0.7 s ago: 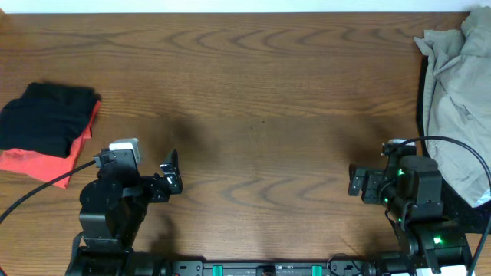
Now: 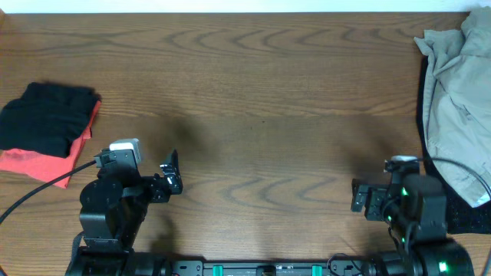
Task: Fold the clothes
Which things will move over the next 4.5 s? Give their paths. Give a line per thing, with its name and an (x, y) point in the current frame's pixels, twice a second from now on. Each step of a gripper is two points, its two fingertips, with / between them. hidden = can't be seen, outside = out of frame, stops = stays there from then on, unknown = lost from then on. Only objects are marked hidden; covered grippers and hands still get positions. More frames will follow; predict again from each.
robot's left gripper: (133, 154)/(176, 153) (133, 155)/(176, 154) (134, 155)/(176, 154) (133, 155)/(176, 154) (133, 155)/(176, 154) (138, 165)/(177, 164) (135, 156)/(176, 157) stops
robot's right gripper: (355, 181)/(395, 183) (363, 156)/(403, 158) (359, 153)/(401, 153) stops

